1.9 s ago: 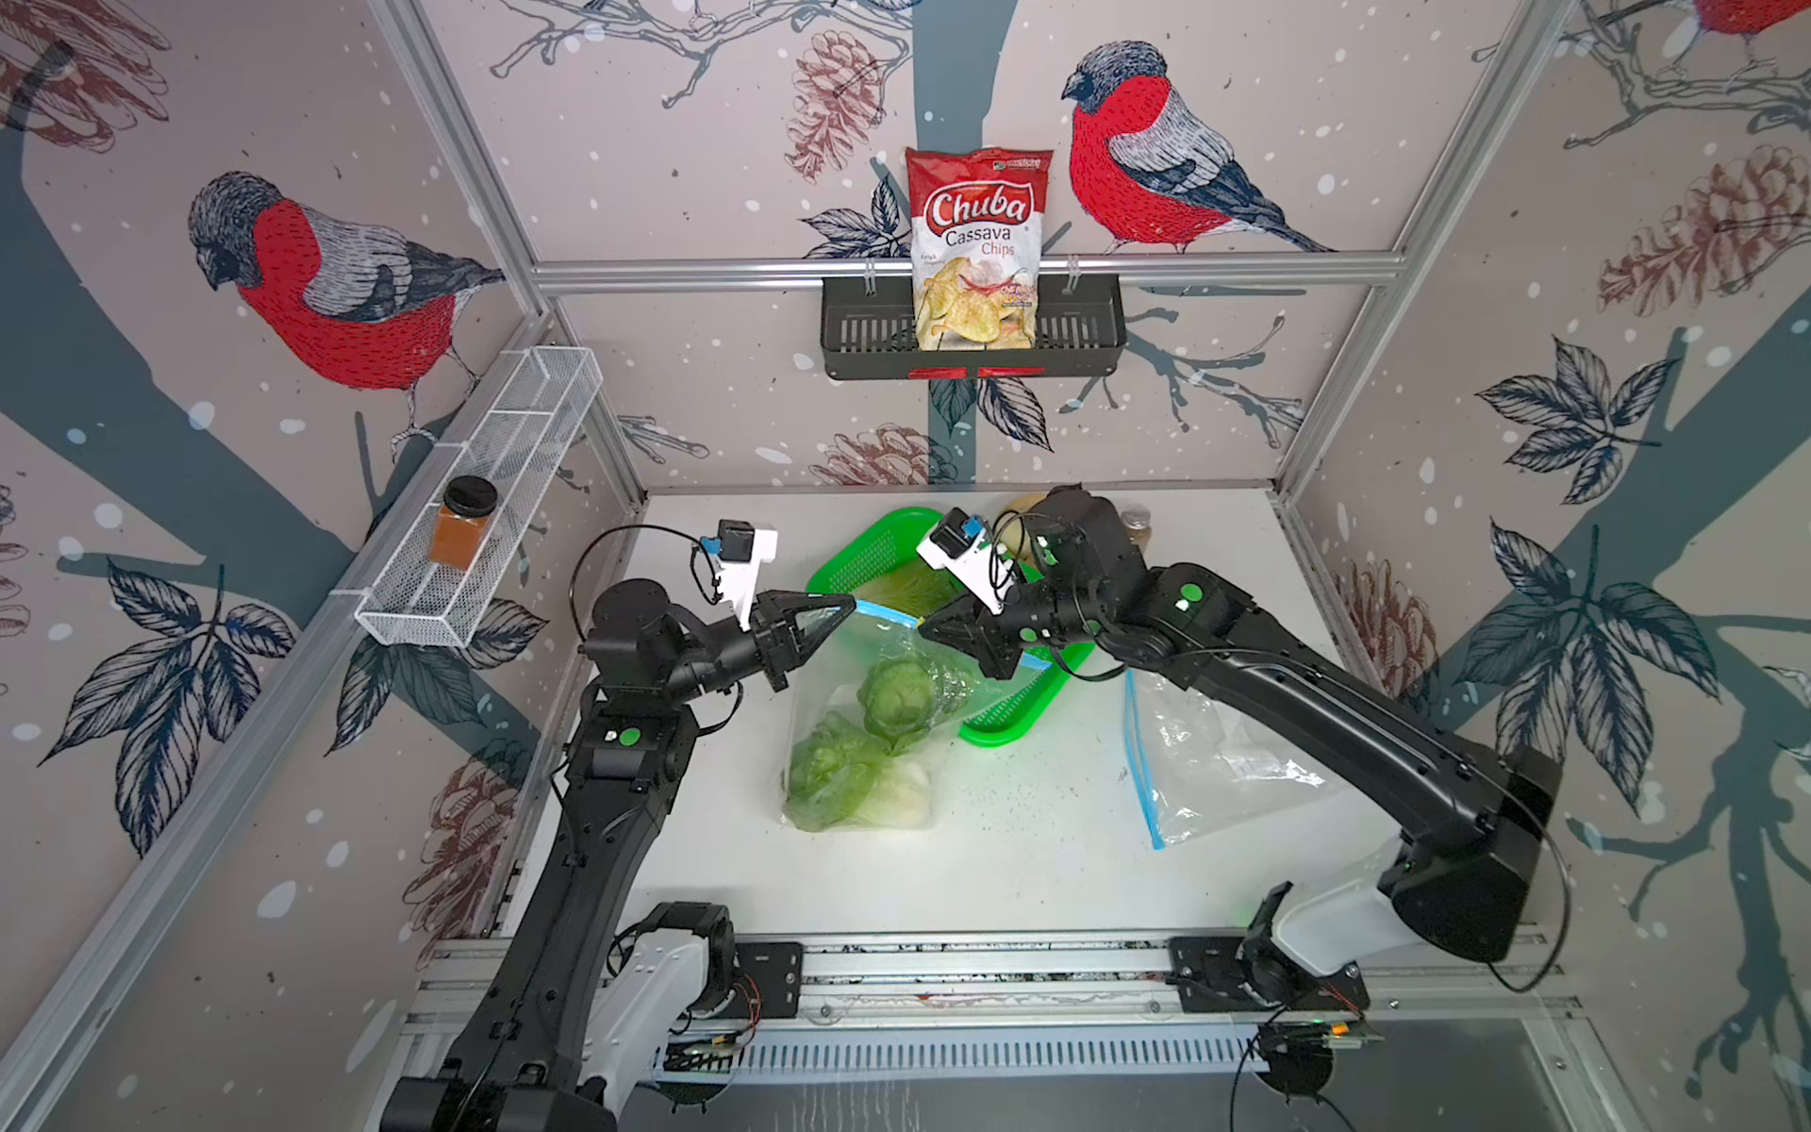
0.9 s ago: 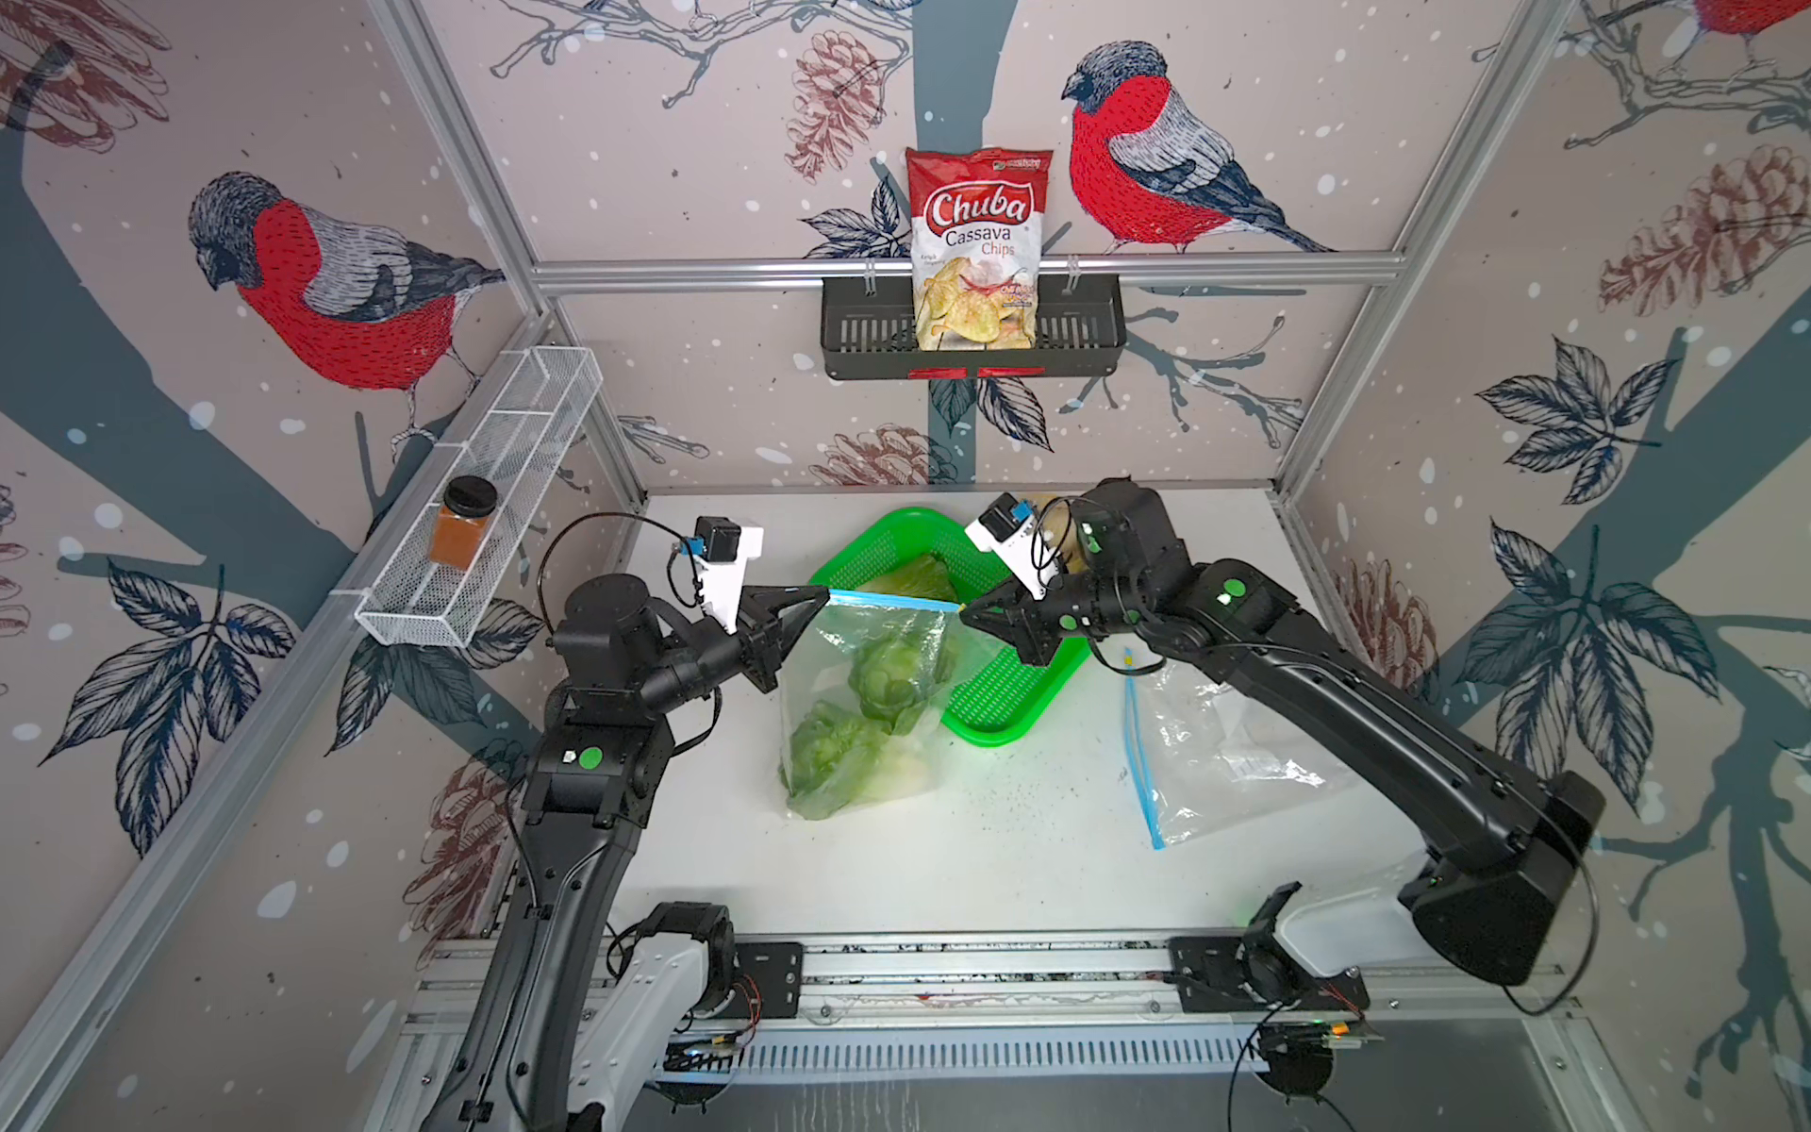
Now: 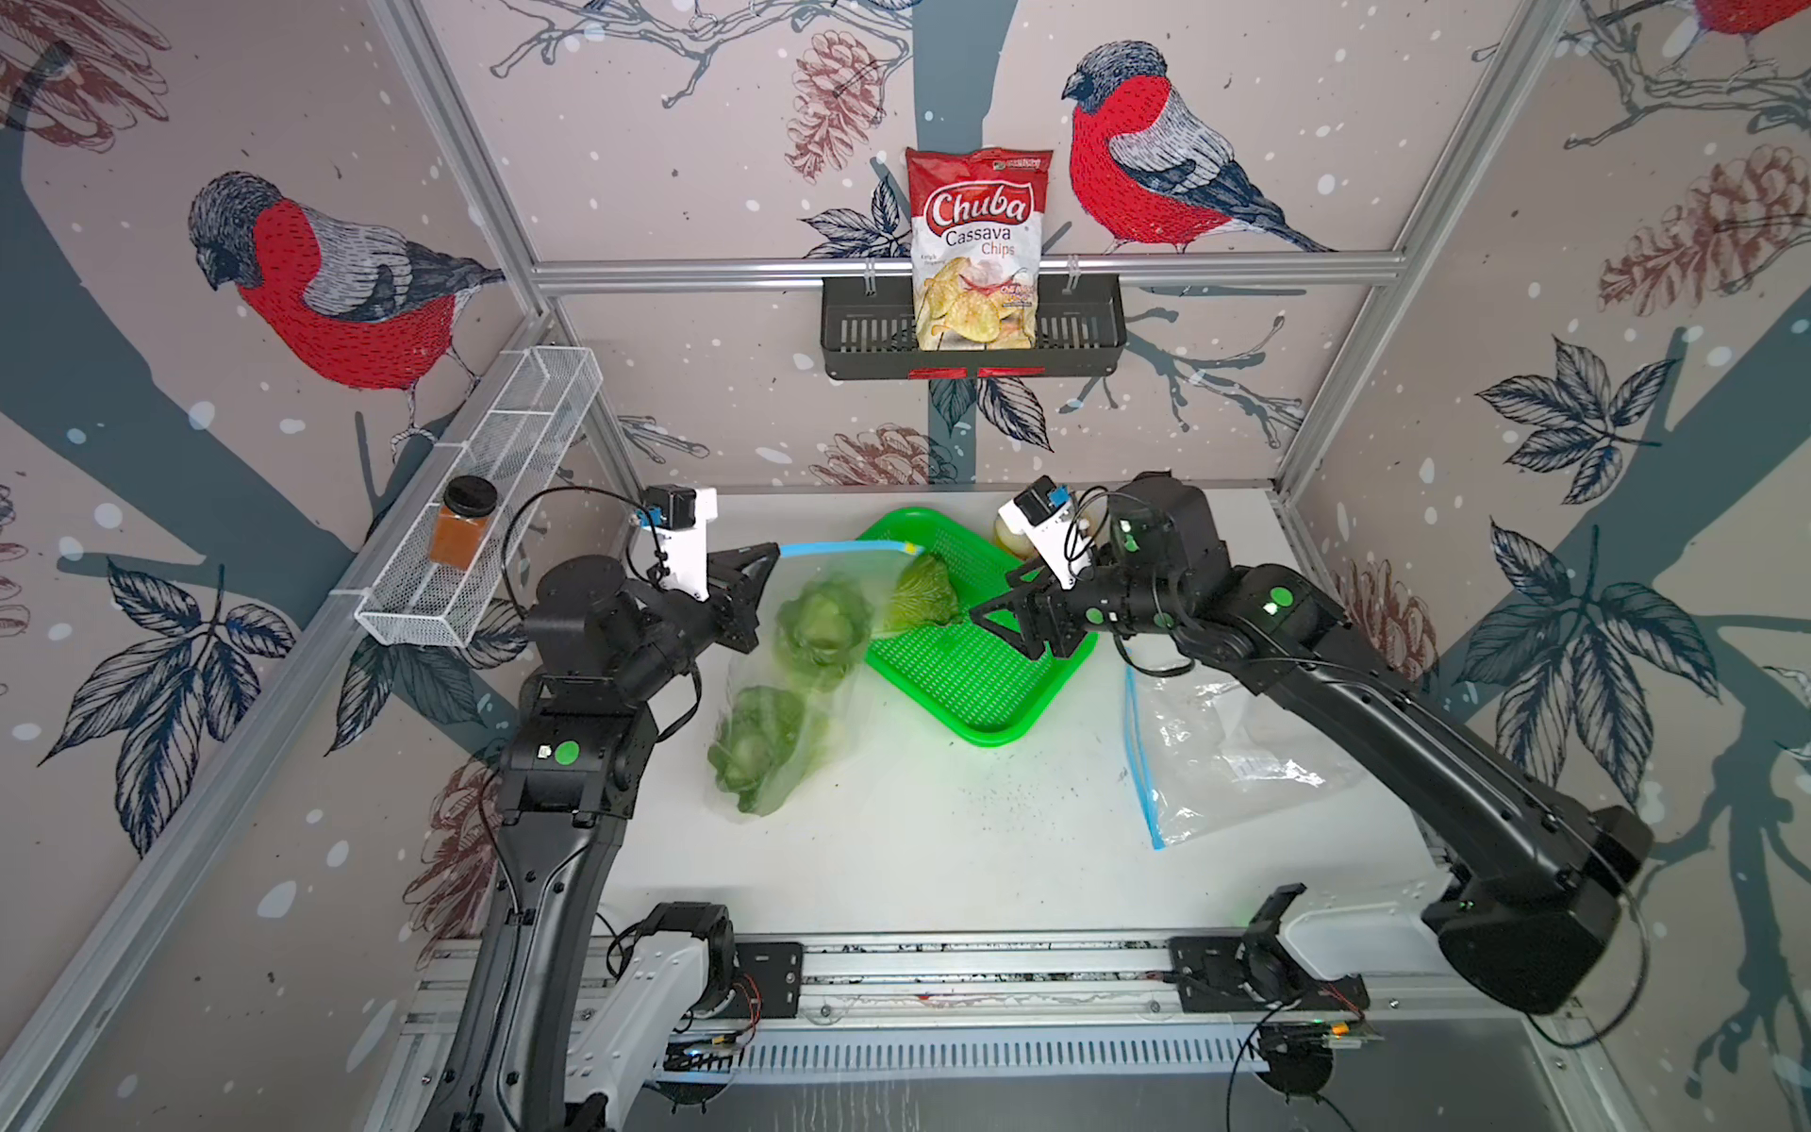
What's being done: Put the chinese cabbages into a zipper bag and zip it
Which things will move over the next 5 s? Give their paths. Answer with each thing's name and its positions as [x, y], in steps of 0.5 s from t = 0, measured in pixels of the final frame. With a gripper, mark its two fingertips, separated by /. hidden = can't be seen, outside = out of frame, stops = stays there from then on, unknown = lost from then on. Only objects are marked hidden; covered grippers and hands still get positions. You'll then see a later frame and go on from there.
zipper bag of cabbages: [798, 668] [763, 636] [736, 612] [729, 607] [718, 604] stops
clear zipper bag with white label: [1237, 744] [1237, 744] [1237, 744] [1237, 744] [1237, 744] [1242, 743] [1243, 736] [1200, 689] [1108, 624] [952, 599] [845, 644]
robot's left gripper: [774, 547]/[774, 547] [731, 529]/[732, 529] [705, 513]/[706, 513] [653, 454]/[724, 446] [766, 571]/[833, 550] [796, 623]/[853, 595] [795, 626]/[852, 598] [786, 630]/[844, 603] [785, 575]/[847, 551] [702, 538]/[777, 506] [684, 611]/[752, 580]
robot's right gripper: [974, 615]/[1006, 582] [1015, 606]/[1064, 590] [1060, 598]/[1111, 597] [1121, 610]/[1179, 625] [1116, 726]/[1174, 736] [1141, 758]/[1178, 762] [1149, 750]/[1162, 751] [1145, 690]/[1146, 690] [1108, 568]/[1109, 568] [897, 562]/[898, 562] [905, 639]/[906, 639]

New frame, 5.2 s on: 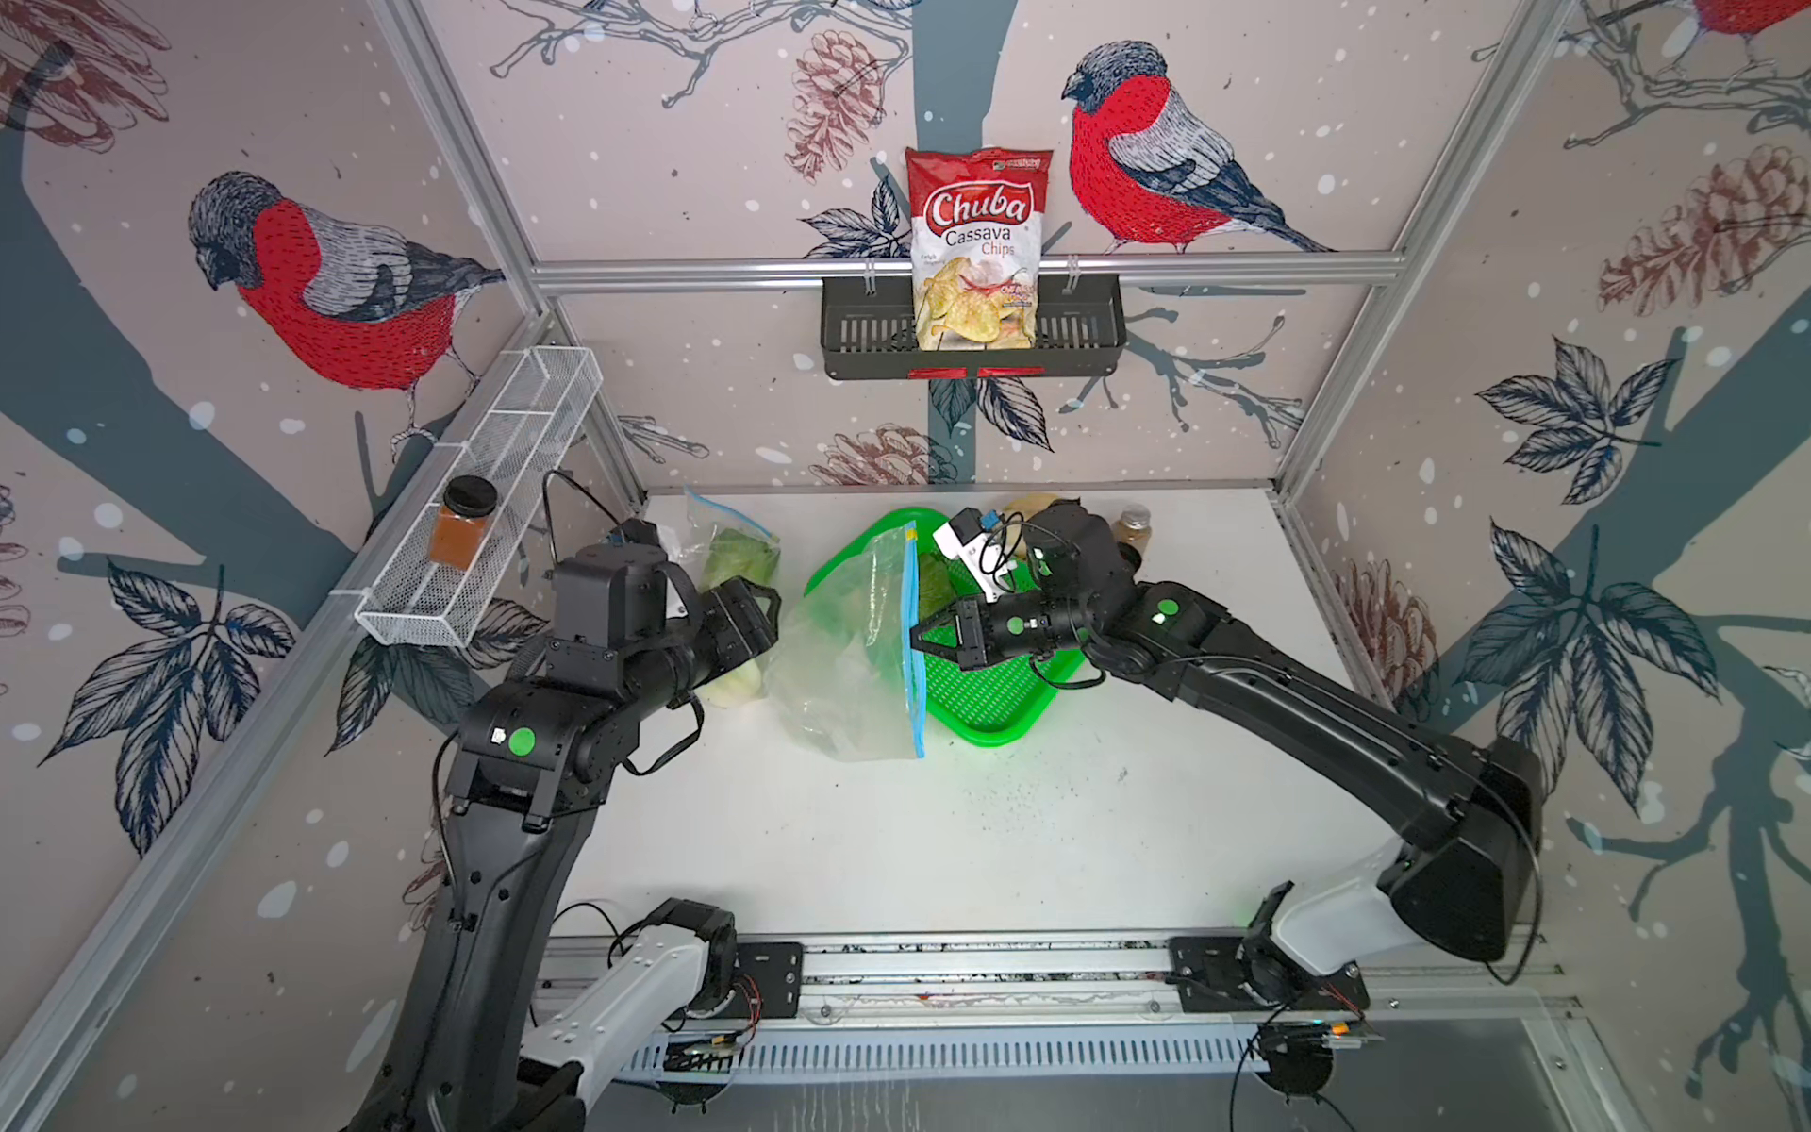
clear zipper bag with white label: [849, 651] [844, 646] [834, 640] [825, 635] [822, 627] [819, 627] [814, 635] stops
chinese cabbage: [900, 597] [900, 597] [900, 597] [900, 597] [900, 597] [900, 597] [900, 597] [900, 597] [898, 599] [903, 594] [951, 562]
robot's left gripper: [724, 627]/[777, 598] [798, 629]/[846, 605] [844, 609]/[893, 592] [830, 588]/[872, 574] [848, 586]/[862, 582] [785, 572]/[786, 572] [811, 600]/[811, 600] stops
robot's right gripper: [907, 640]/[908, 639] [898, 632]/[899, 632] [879, 608]/[879, 608] [870, 594]/[871, 594] [864, 584]/[864, 584] [902, 595]/[902, 595] [905, 556]/[935, 555] [944, 558]/[985, 565] [909, 576]/[947, 579] [911, 591]/[916, 592] [968, 539]/[970, 539]

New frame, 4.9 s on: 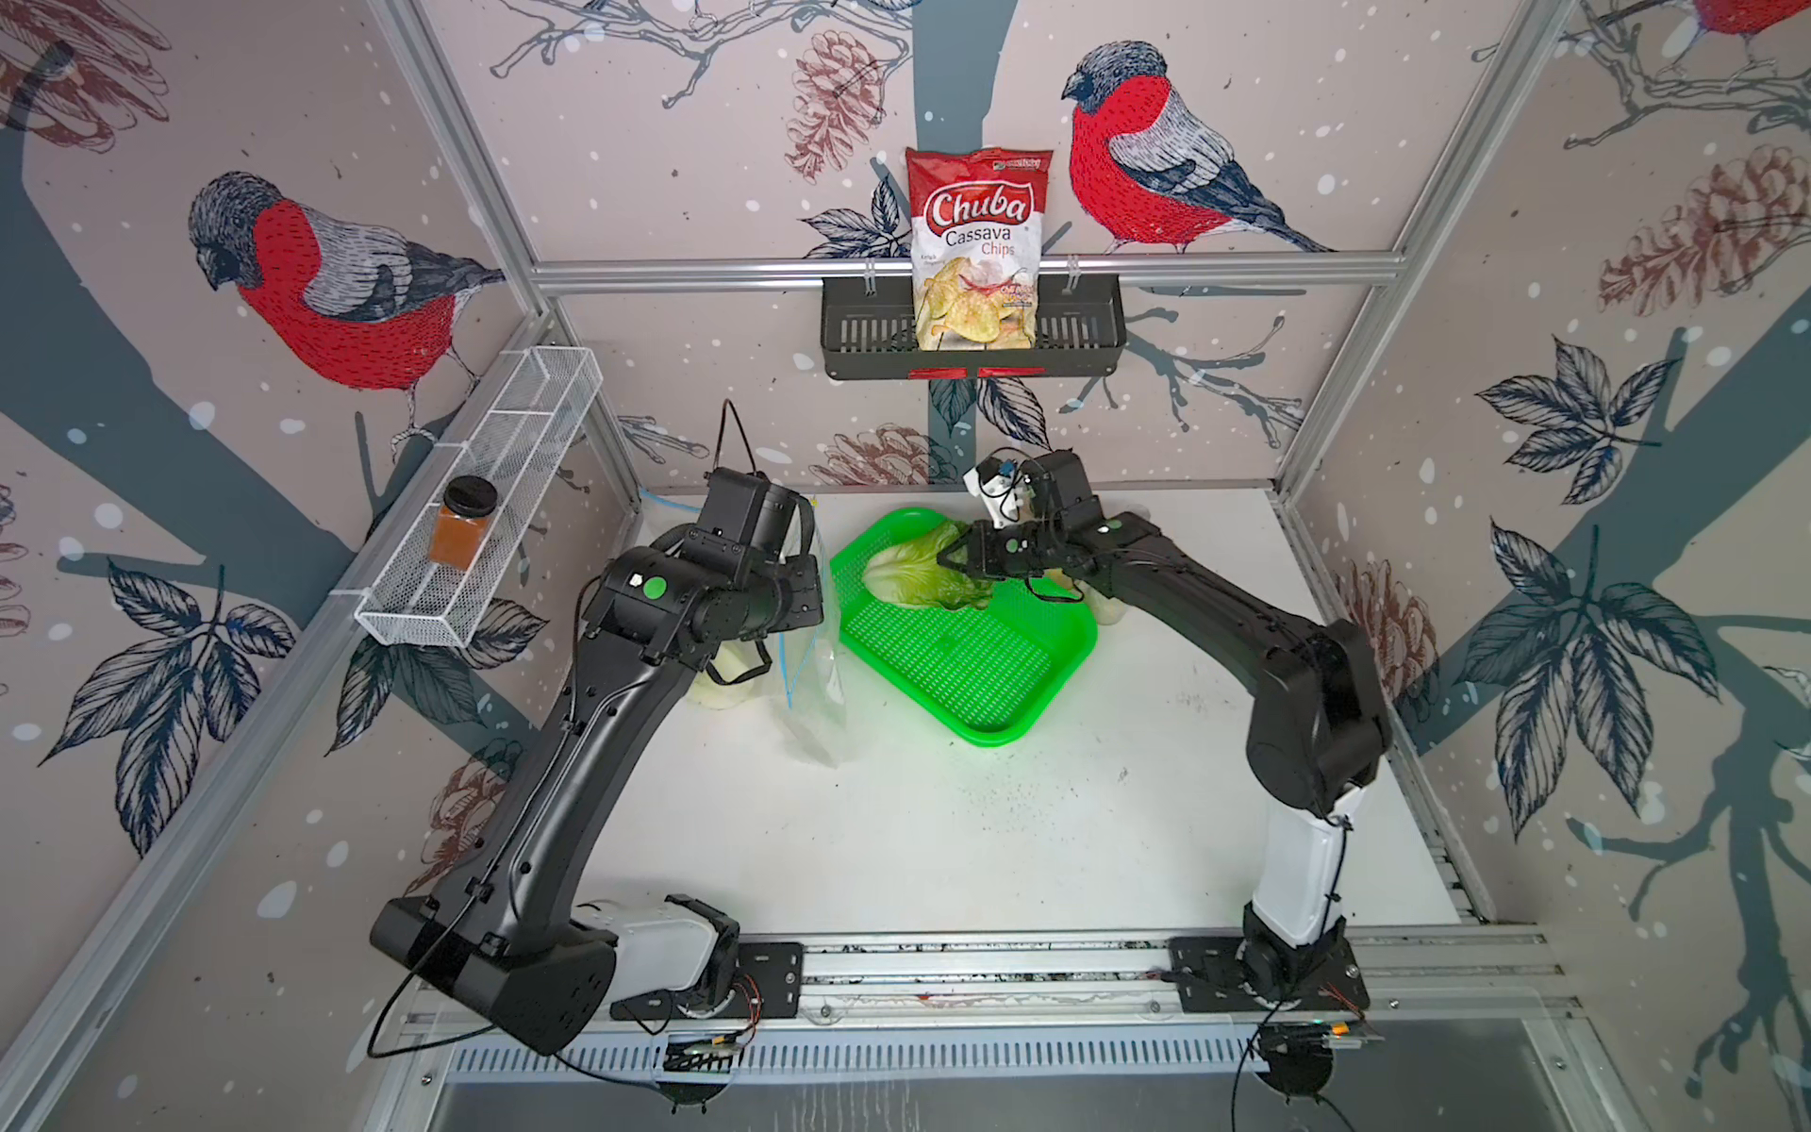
clear zipper bag with white label: [798, 640] [836, 668] [843, 675] [840, 657] [825, 651] [809, 646] [804, 647] [804, 645] [804, 645] [806, 634] [802, 666]
chinese cabbage: [925, 572] [1022, 536] [995, 543] [976, 574] [948, 588] [920, 601] [915, 633] [909, 628] [905, 628] [880, 628] [903, 624]
robot's left gripper: [795, 593]/[796, 593] [899, 600]/[901, 599] [911, 604]/[913, 604] [878, 577]/[880, 576] [878, 573]/[880, 573] [879, 582]/[881, 582] [869, 580]/[871, 580] [865, 595]/[867, 594] [875, 588]/[876, 588] [889, 585]/[891, 584] [868, 590]/[870, 589]
robot's right gripper: [940, 558]/[941, 558] [1062, 516]/[1064, 517] [1008, 528]/[1009, 529] [1003, 564]/[1004, 564] [951, 595]/[953, 595] [942, 590]/[944, 589] [929, 639]/[931, 637] [921, 619]/[923, 617] [916, 635]/[918, 630] [889, 651]/[900, 634] [937, 578]/[964, 548]

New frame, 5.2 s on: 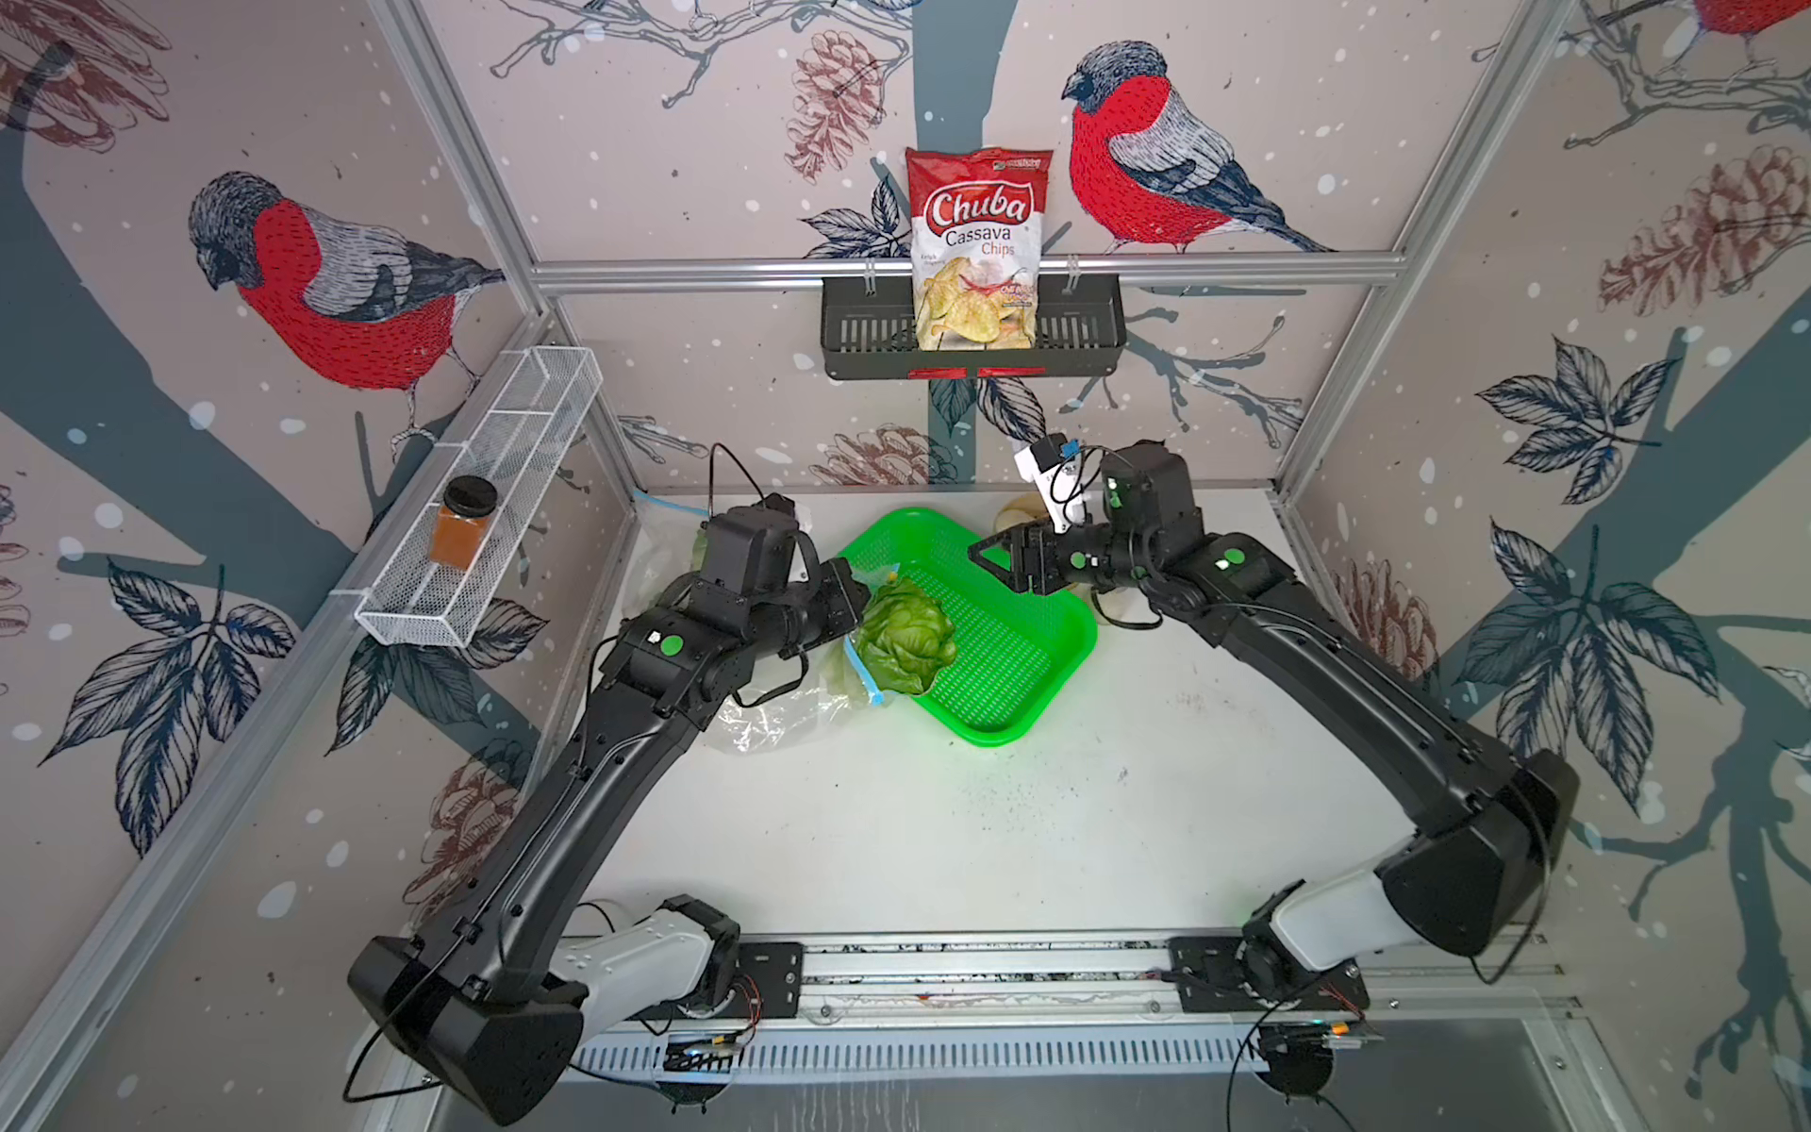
clear zipper bag with white label: [789, 662] [789, 662] [789, 662] [804, 669] [860, 700] [843, 720] [835, 731] [853, 708] [847, 698] stops
chinese cabbage: [900, 634] [897, 631] [897, 628] [892, 628] [873, 641] [866, 706] [862, 754] [858, 729] [849, 713] stops
robot's left gripper: [866, 593]/[867, 592] [863, 588]/[864, 587] [863, 584]/[864, 583] [858, 588]/[859, 588] [803, 601]/[804, 601] [804, 611]/[805, 611] [823, 609]/[824, 609] [857, 614]/[858, 614] [869, 605]/[870, 606] stops
robot's right gripper: [970, 553]/[1000, 543] [954, 635]/[977, 639] [923, 647]/[936, 652] [922, 635]/[923, 635] [930, 626]/[931, 626] [874, 628]/[874, 628] [841, 649]/[855, 645] [999, 593]/[1015, 586] [967, 666]/[979, 646] [943, 665]/[953, 647] [937, 663]/[945, 640]

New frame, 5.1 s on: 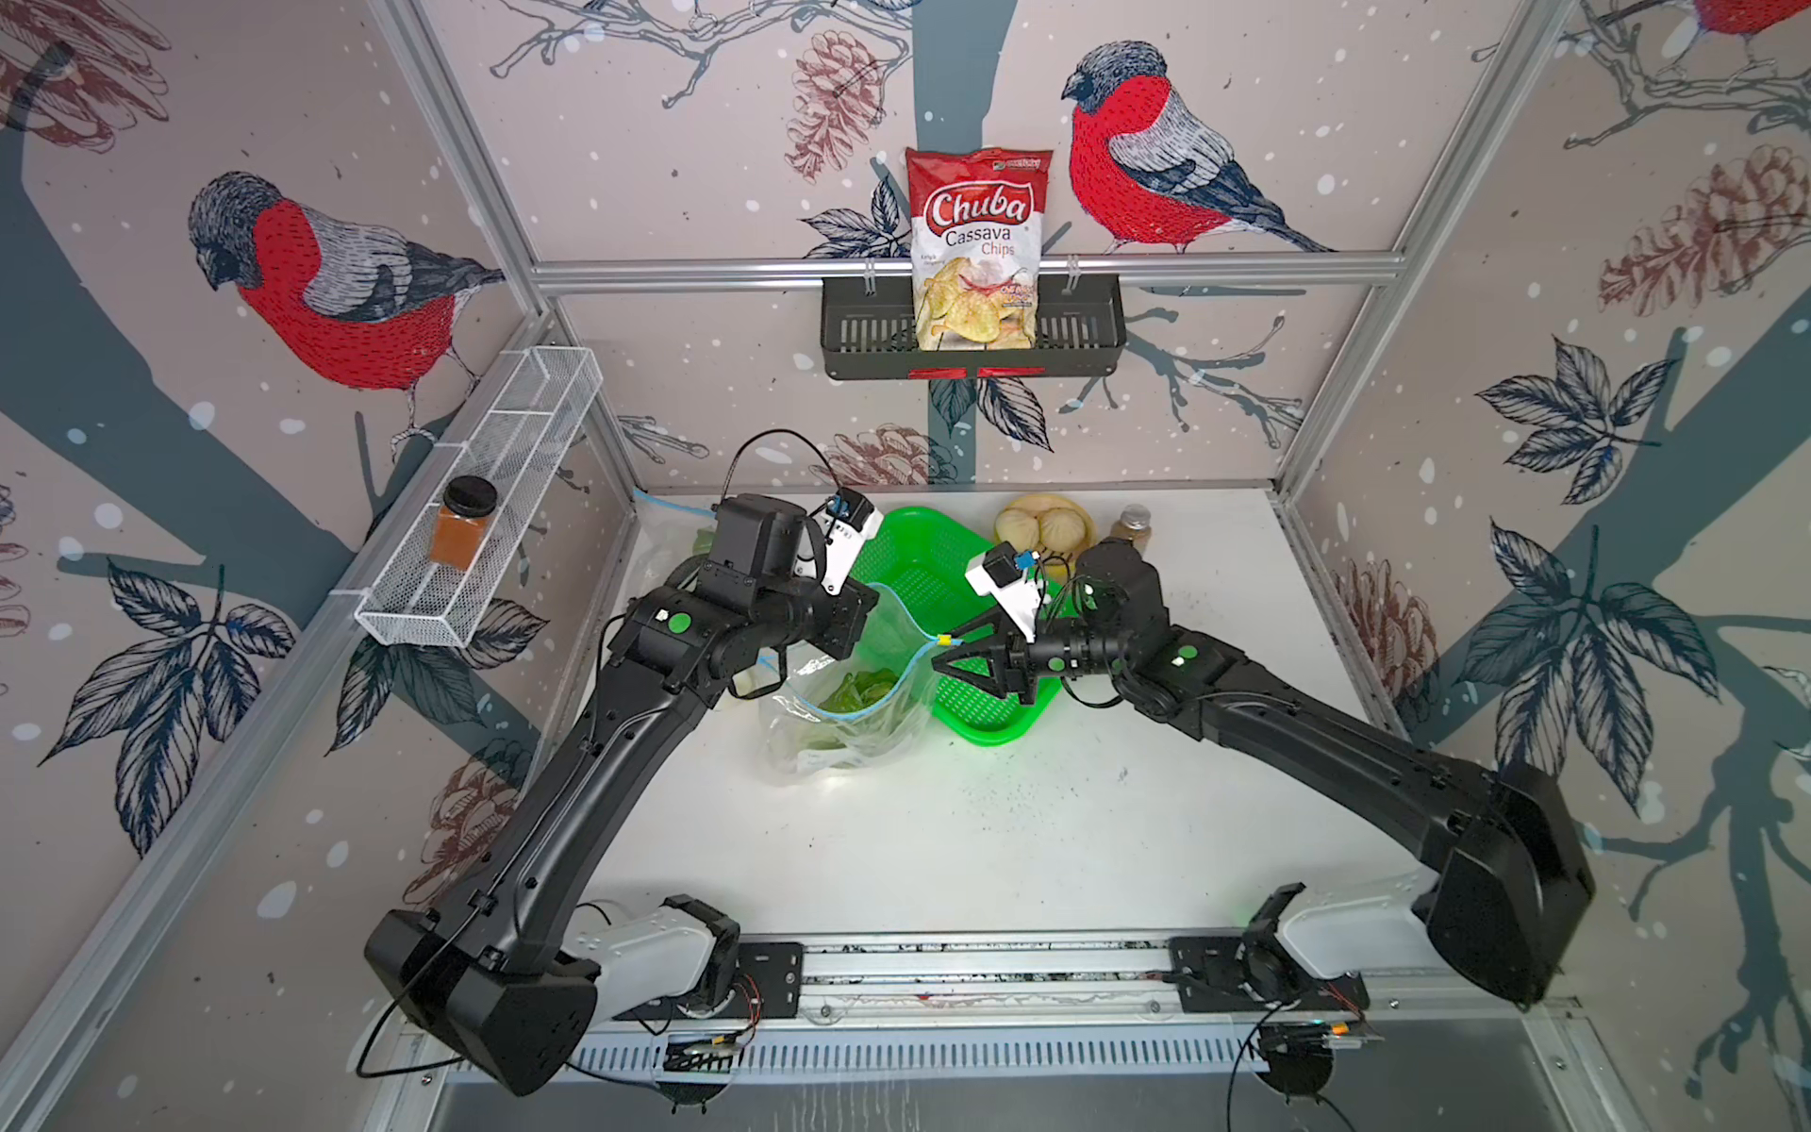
clear zipper bag with white label: [849, 691] [849, 688] [869, 698] [892, 705] [897, 705] [902, 705] [907, 707] [911, 714] [913, 723] [921, 722] [931, 719]
chinese cabbage: [849, 710] [855, 710] [894, 734] [926, 739] [933, 742] [939, 745] [944, 749] [952, 757] [956, 767] [963, 766] [973, 761]
robot's left gripper: [874, 597]/[876, 598] [871, 594]/[873, 595] [862, 583]/[882, 594] [916, 573]/[944, 604] [980, 572]/[996, 599] [995, 588]/[1008, 614] [998, 590]/[1010, 614] [995, 602]/[998, 608] [992, 600]/[994, 603] [992, 599]/[993, 601] [972, 601]/[974, 604]
robot's right gripper: [934, 662]/[941, 643] [938, 645]/[938, 645] [960, 640]/[961, 640] [987, 636]/[987, 636] [992, 628]/[992, 628] [997, 618]/[997, 617] stops

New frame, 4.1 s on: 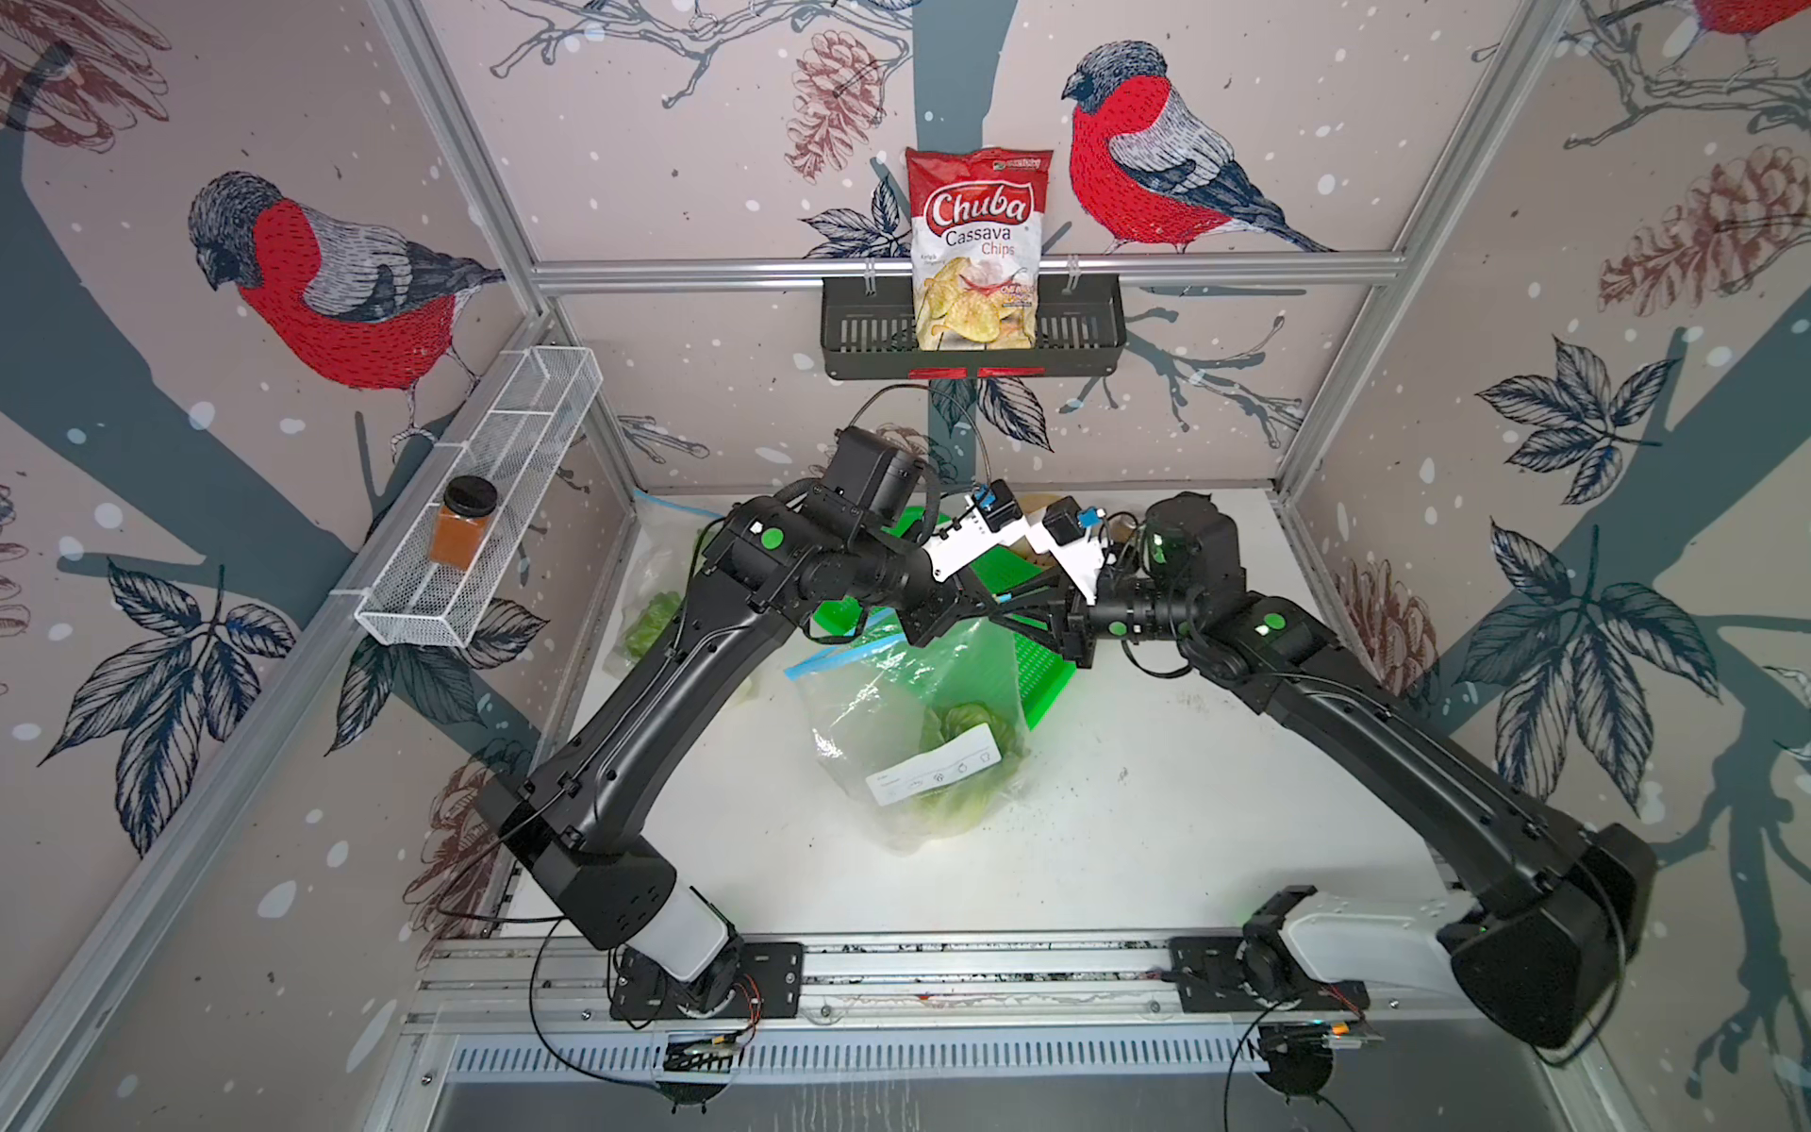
clear zipper bag with white label: [914, 724] [924, 722] [933, 719] [944, 716] [967, 713] [1012, 706] [1067, 685] [1103, 653] [1138, 623] stops
chinese cabbage: [956, 770] [966, 765] [976, 760] [986, 755] [1007, 751] [1059, 743] [1110, 721] [1137, 698] [1163, 676] stops
robot's left gripper: [992, 602]/[993, 605] [987, 597]/[989, 600] [967, 604]/[969, 606] [937, 618]/[939, 620] [911, 645]/[913, 647] [906, 667]/[908, 669] [974, 651]/[976, 653] [1028, 646]/[1029, 648] [935, 617]/[989, 642] [669, 702]/[747, 674] [653, 711]/[725, 685]
robot's right gripper: [990, 612]/[994, 602] [995, 605]/[995, 604] [1002, 604]/[1002, 604] [1027, 592]/[1027, 591] [1057, 596]/[1057, 595] [1107, 602]/[1108, 601] [1195, 595]/[1196, 595] [1229, 586]/[1230, 586] [1215, 534]/[1266, 556] [1255, 612]/[1321, 650] [1223, 633]/[1290, 657]

